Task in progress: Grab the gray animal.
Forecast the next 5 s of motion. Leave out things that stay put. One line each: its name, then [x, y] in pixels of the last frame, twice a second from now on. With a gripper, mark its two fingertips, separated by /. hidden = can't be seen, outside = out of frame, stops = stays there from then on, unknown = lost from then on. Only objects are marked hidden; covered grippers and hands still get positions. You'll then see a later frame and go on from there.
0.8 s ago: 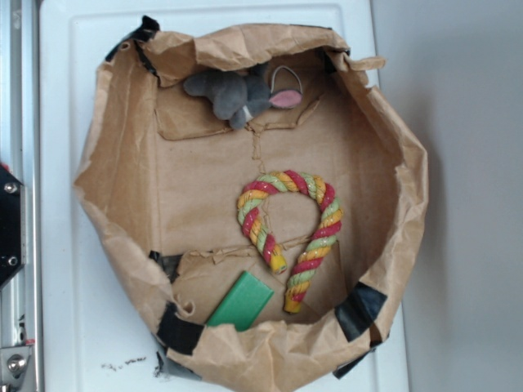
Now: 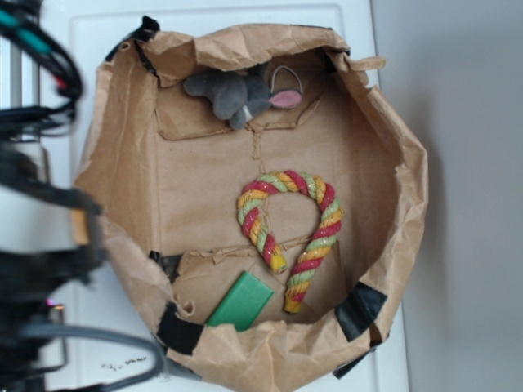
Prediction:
black robot gripper: outside [149, 214]/[185, 191] [147, 214]/[183, 191] [239, 209]/[270, 181] [284, 227]/[302, 190] [288, 200]/[299, 160] [263, 144]/[273, 103] [263, 142]/[273, 101] [230, 132]/[247, 94] [228, 121]/[241, 82] [236, 120]/[251, 82]

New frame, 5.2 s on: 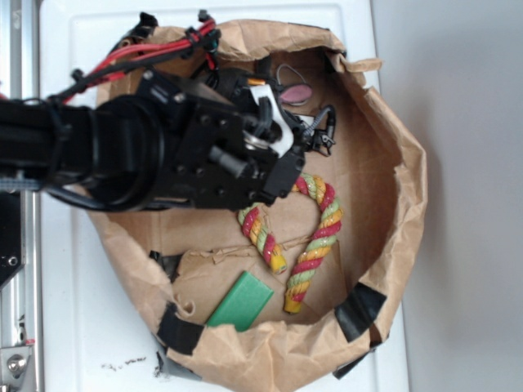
gray plush mouse: [246, 96] [248, 98] [244, 98] [244, 98] [244, 98] [244, 98] [245, 98] [249, 86] [253, 67] [251, 77] [235, 103]
black robot gripper: [239, 121]/[255, 83] [231, 115]/[253, 85] [219, 121]/[242, 88] [215, 115]/[236, 81] [237, 119]/[247, 80] [247, 128]/[250, 86] [255, 126]/[255, 83] [255, 105]/[255, 66] [257, 83]/[258, 49] [254, 90]/[255, 64] [234, 117]/[239, 92]

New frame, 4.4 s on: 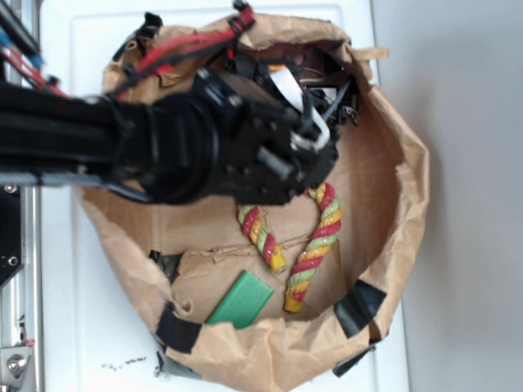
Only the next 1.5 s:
gray plush mouse: [254, 72] [239, 98] [223, 124] [207, 150]
black robot gripper: [258, 85]/[258, 59] [238, 111]/[242, 86] [217, 138]/[227, 114] [197, 165]/[211, 141]

